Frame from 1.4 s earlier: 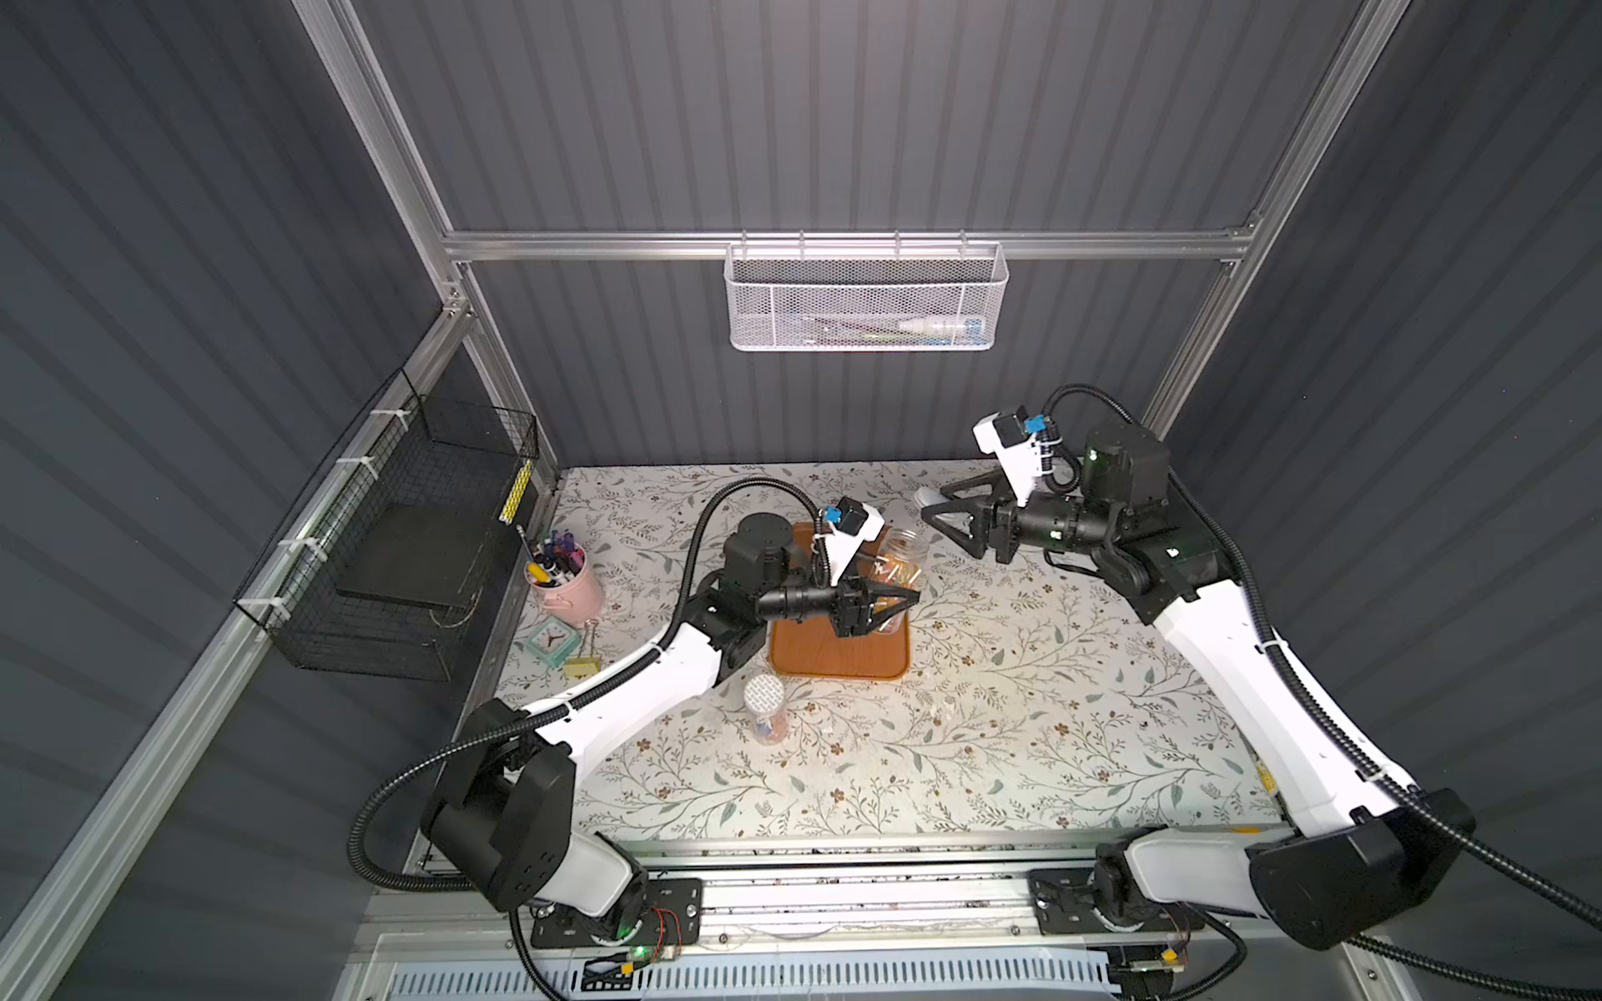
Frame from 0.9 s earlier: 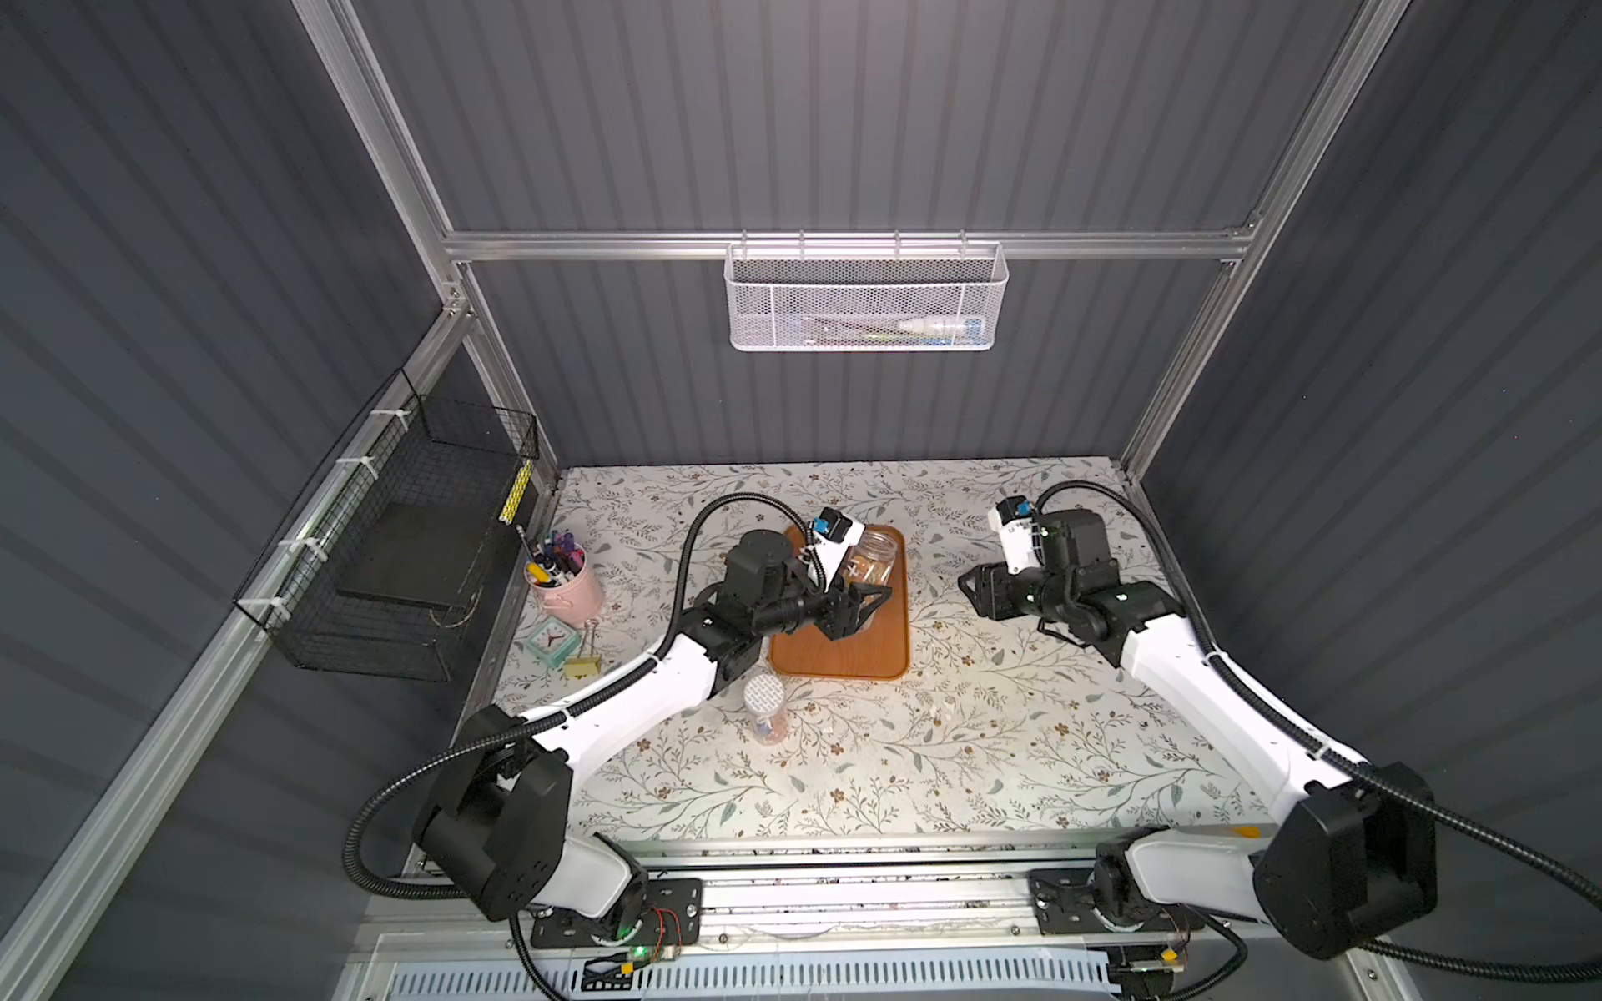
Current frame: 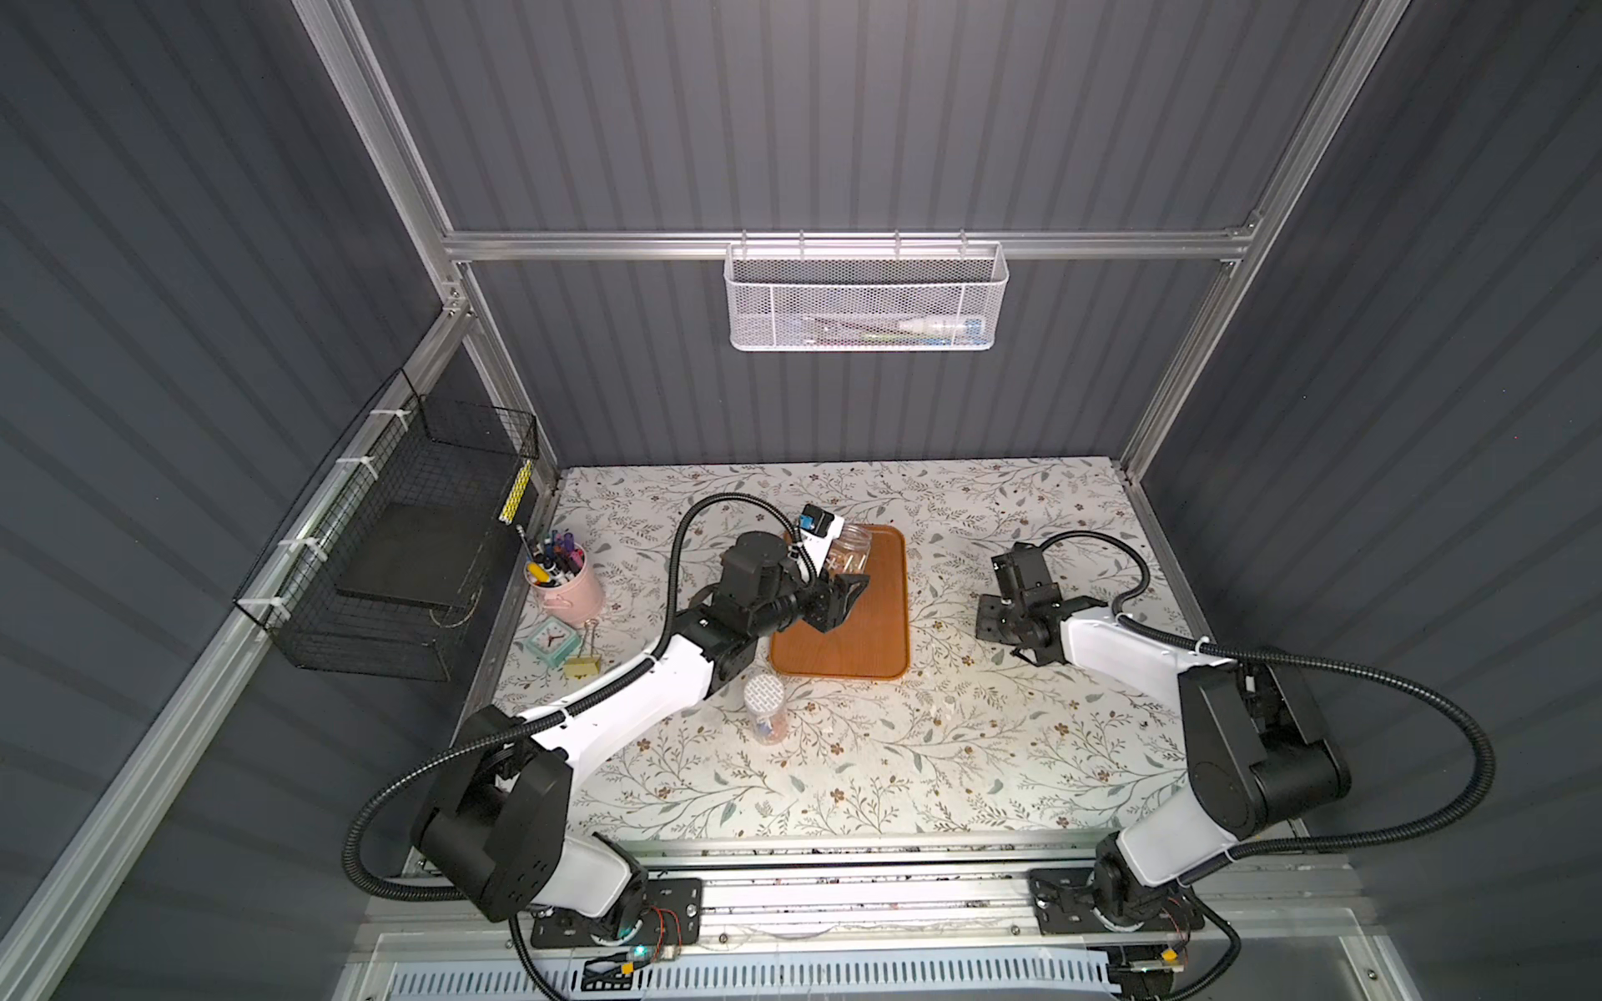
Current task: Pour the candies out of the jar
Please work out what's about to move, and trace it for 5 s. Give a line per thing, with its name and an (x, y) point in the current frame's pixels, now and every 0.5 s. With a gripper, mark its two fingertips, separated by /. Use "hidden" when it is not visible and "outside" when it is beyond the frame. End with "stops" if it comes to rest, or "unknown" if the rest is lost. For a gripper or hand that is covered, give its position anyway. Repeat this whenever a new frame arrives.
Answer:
colorful lollipop candies: (846, 561) (836, 560) (825, 558) (824, 569) (829, 587) (834, 606) stops
robot's left gripper: (838, 563)/(867, 580) (833, 563)/(863, 579) (818, 565)/(846, 581) (788, 576)/(810, 598) (786, 594)/(804, 618) (768, 605)/(780, 635) (768, 592)/(776, 623) (793, 569)/(800, 600) (783, 565)/(783, 598) (775, 573)/(768, 604) (784, 561)/(772, 590)
robot's right gripper: (983, 607)/(1016, 613) (976, 617)/(1012, 622) (978, 560)/(1038, 570) stops

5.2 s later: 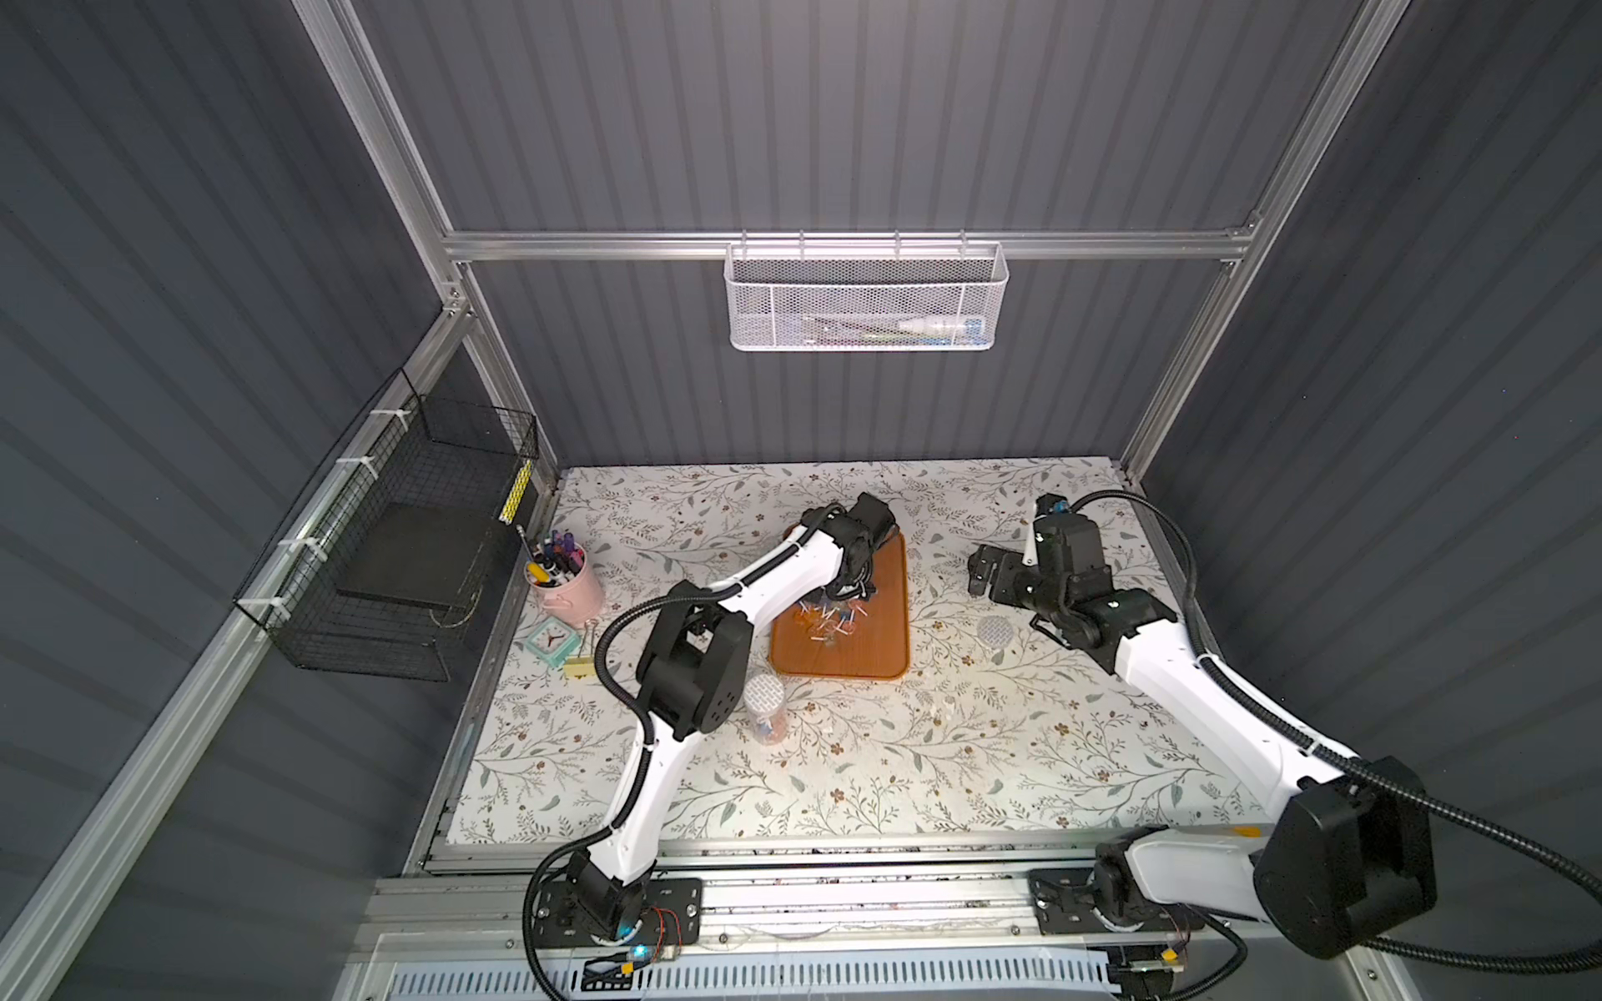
robot's left gripper: (791, 550)/(779, 580) (812, 527)/(800, 557) (816, 550)/(799, 576) (824, 528)/(803, 553) (823, 529)/(801, 552) (826, 523)/(806, 548) (823, 512)/(827, 544) (846, 511)/(870, 537) (884, 542)/(906, 564) (897, 546)/(919, 568) (892, 546)/(928, 581)
robot's right gripper: (972, 554)/(1029, 565) (978, 554)/(1036, 566) (978, 554)/(1036, 566) (979, 553)/(1037, 565) (978, 552)/(1036, 565) (976, 552)/(1033, 565) (957, 554)/(1010, 561) (920, 542)/(954, 544) (912, 525)/(932, 523) (896, 540)/(913, 539) (896, 542)/(910, 541)

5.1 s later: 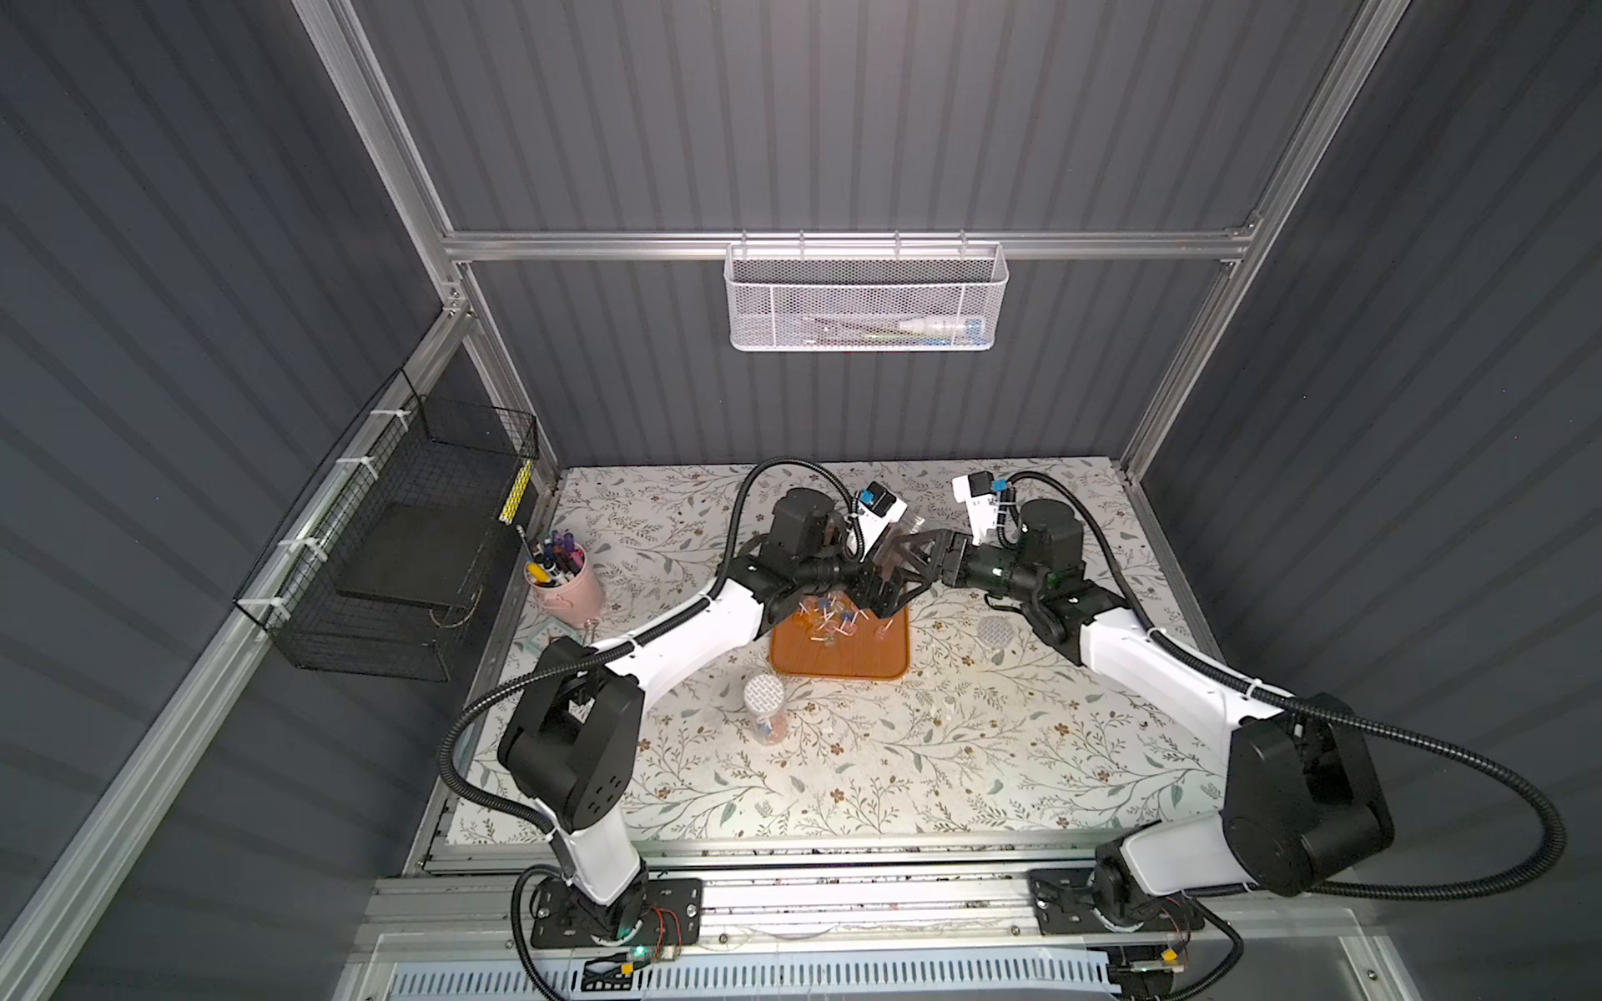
clear plastic jar: (904, 546) hidden hidden hidden hidden hidden hidden (964, 588) (964, 588) (964, 588) hidden
clear candy jar with white lid: (766, 706) (766, 706) (766, 706) (766, 706) (766, 706) (766, 706) (766, 706) (766, 706) (766, 706) hidden (848, 623)
robot's left gripper: (892, 545)/(930, 583) (839, 542)/(887, 574) (812, 537)/(865, 559) (805, 540)/(859, 560) (803, 542)/(858, 561) (762, 535)/(821, 546) (666, 562)/(727, 552) (646, 576)/(705, 560) (639, 578)/(698, 559) (642, 577)/(701, 560) (725, 548)/(777, 552)
robot's right gripper: (897, 542)/(911, 541) (944, 540)/(972, 538) (946, 563)/(977, 560) (944, 580)/(976, 578) (941, 580)/(984, 580) (951, 561)/(1012, 564) (816, 640)/(864, 612) (734, 693)/(780, 652) (737, 710)/(772, 674) (747, 701)/(772, 677) (854, 584)/(879, 576)

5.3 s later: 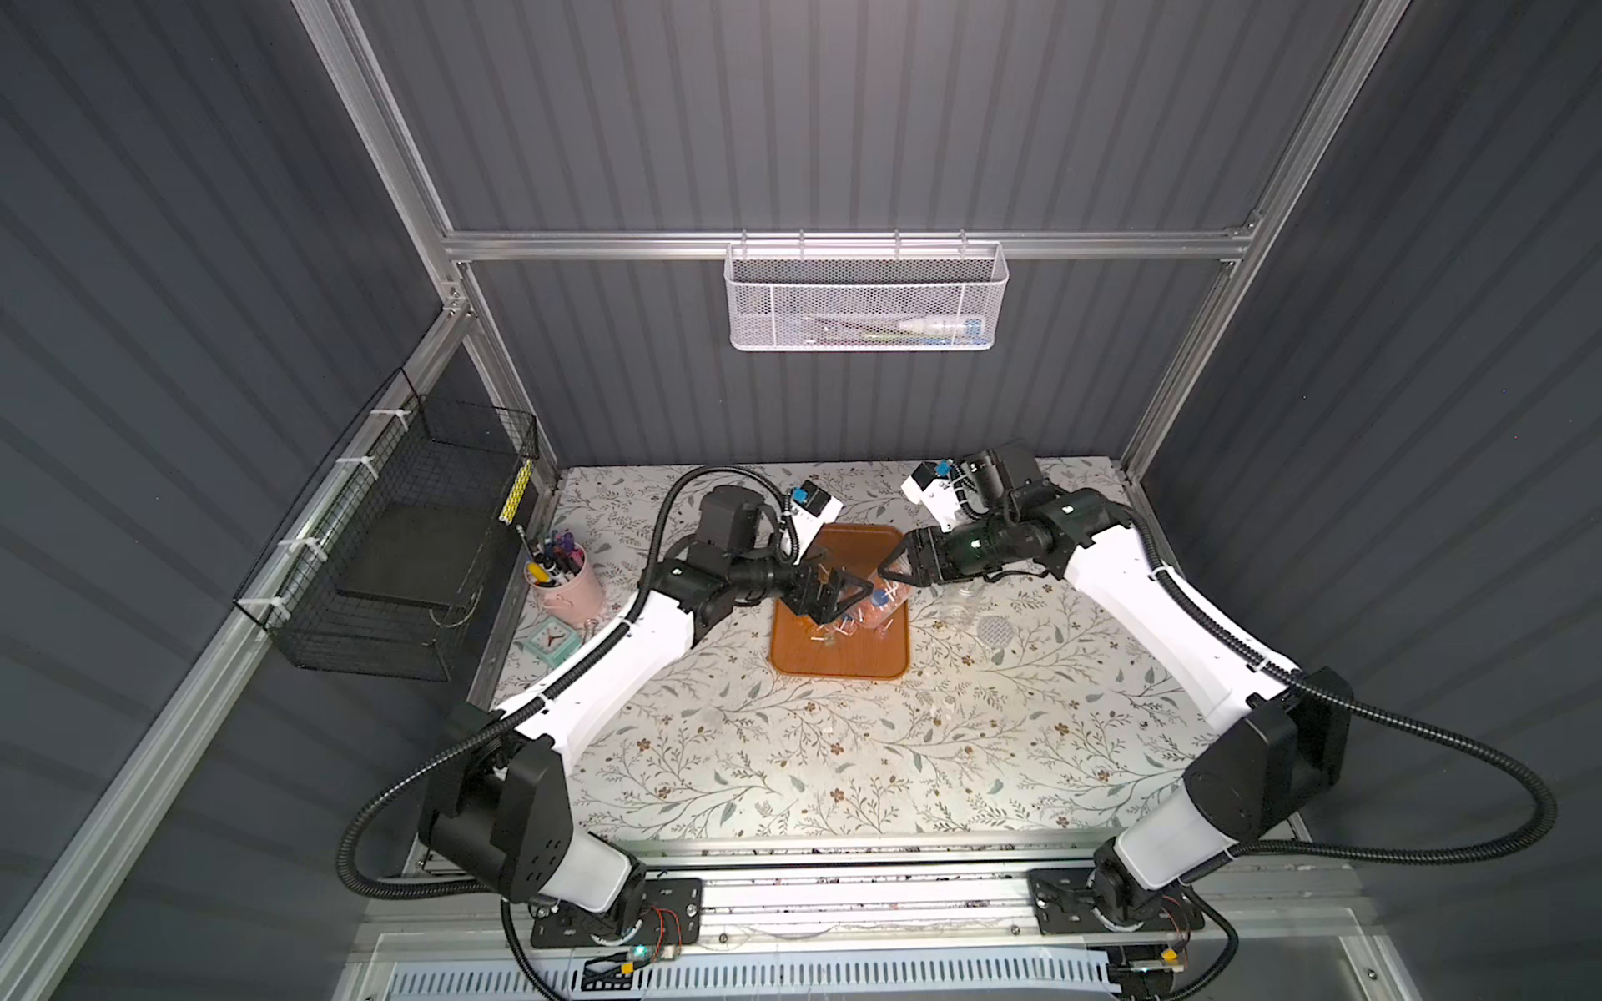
robot's left gripper: (829, 554)/(868, 587) (871, 576)/(897, 616) (877, 577)/(894, 604) (877, 580)/(893, 605) (870, 588)/(887, 611) (864, 585)/(883, 608) (865, 584)/(885, 606) stops
robot's right gripper: (881, 568)/(903, 564) (882, 560)/(899, 557) (876, 567)/(892, 567) (872, 565)/(892, 566) (880, 553)/(910, 556) (887, 556)/(917, 567) (874, 547)/(899, 559) (877, 547)/(897, 554) (887, 544)/(898, 540) (884, 533)/(908, 533) (874, 535)/(903, 542)

